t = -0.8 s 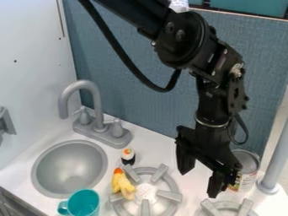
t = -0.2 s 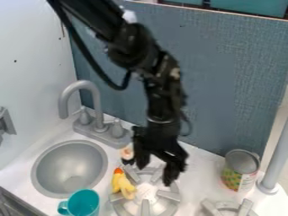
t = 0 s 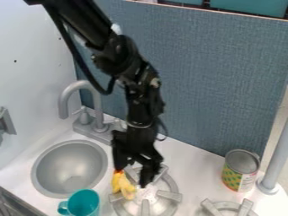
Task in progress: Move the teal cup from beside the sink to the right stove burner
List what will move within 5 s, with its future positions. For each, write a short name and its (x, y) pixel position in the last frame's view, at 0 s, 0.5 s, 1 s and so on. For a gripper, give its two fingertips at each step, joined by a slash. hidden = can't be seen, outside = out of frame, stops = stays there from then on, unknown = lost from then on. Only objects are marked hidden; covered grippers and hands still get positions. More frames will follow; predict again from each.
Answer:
teal cup: (82, 206) (82, 206) (82, 206) (82, 206) (83, 206) (84, 204) (107, 200) (159, 205) (212, 210) (233, 211) (234, 211)
black robot gripper: (119, 170)/(143, 187) (91, 190)/(114, 208) (83, 198)/(105, 214) (84, 207)/(105, 214) (88, 212)/(101, 214) (91, 213)/(97, 214) (115, 208)/(121, 213) (170, 211)/(176, 214) (225, 214)/(231, 214) (248, 214)/(254, 214) (248, 214)/(255, 214)

